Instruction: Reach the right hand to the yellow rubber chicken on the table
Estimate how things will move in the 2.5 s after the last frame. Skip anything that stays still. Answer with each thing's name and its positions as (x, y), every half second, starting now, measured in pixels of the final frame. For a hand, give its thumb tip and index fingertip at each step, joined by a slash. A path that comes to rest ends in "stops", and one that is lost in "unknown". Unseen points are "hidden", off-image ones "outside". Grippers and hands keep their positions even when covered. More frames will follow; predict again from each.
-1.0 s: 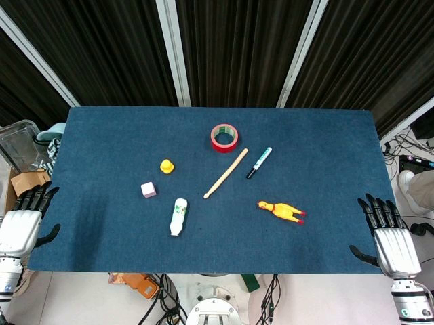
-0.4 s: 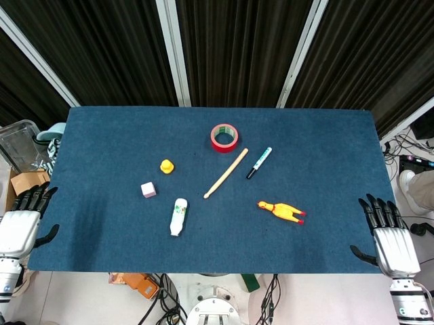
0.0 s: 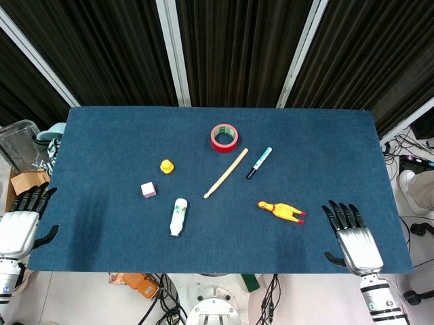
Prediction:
right hand: (325, 253)/(323, 207) (312, 246)/(309, 202) (297, 230)/(294, 192) (289, 227)/(286, 196) (283, 225)/(281, 199) (276, 220)/(277, 205)

